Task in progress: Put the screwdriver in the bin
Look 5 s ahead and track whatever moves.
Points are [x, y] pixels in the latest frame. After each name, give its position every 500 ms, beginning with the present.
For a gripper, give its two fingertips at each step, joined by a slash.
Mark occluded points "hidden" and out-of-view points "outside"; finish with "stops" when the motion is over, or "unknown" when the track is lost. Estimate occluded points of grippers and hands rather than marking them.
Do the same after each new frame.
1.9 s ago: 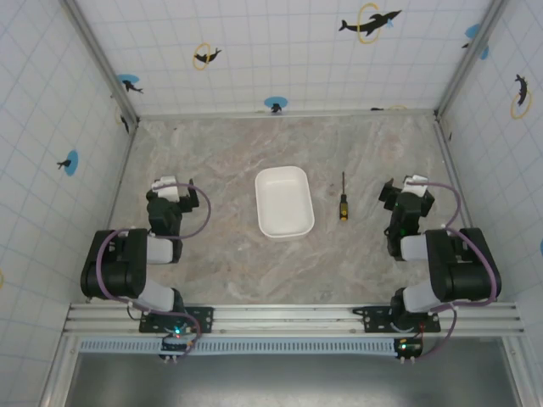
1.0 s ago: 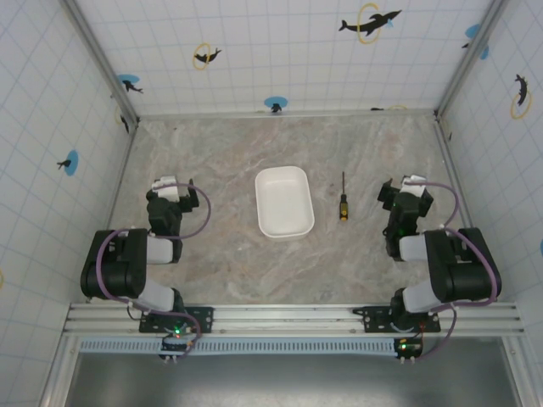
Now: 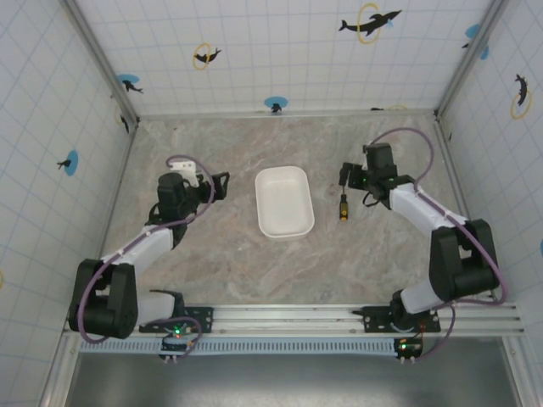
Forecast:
black and yellow screwdriver: [344, 198] [344, 198] [344, 198] [343, 197] [332, 173] [303, 148] [283, 181] [281, 208] [286, 209] stops
robot's left gripper: [203, 176]/[227, 175] [221, 193]/[242, 191] [221, 200]/[243, 197] [220, 201]/[242, 197] [223, 198]/[244, 195] [224, 199]/[245, 197] [222, 199]/[244, 197] [222, 201]/[244, 199] [222, 203]/[244, 201] [222, 203]/[244, 201] [213, 180]/[238, 179]
robot's right gripper: [342, 171]/[370, 177] [333, 201]/[357, 204] [335, 206]/[351, 207] [338, 208]/[346, 209] [339, 194]/[346, 195] [292, 156]/[299, 158] [279, 203]/[286, 203] [279, 219]/[286, 220] [285, 221]/[291, 222] [281, 218]/[292, 219] [281, 207]/[303, 203]

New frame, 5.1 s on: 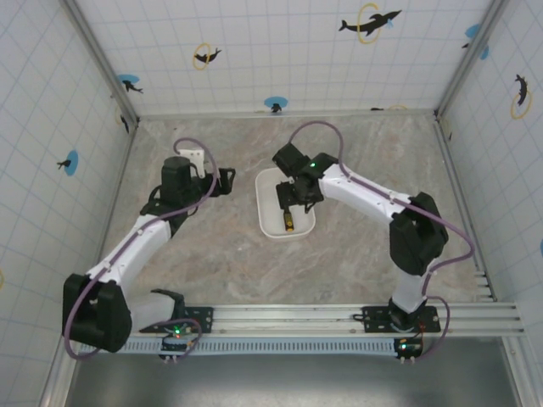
robot's left gripper: [207, 173]/[234, 172] [154, 171]/[187, 166] [149, 195]/[180, 188] [159, 191]/[188, 187] [160, 185]/[189, 182] stops
robot's right gripper: [284, 202]/[307, 197] [359, 171]/[386, 169] [412, 180]/[437, 191] [413, 169]/[438, 179] [399, 183]/[424, 191] [392, 175]/[419, 183] stops

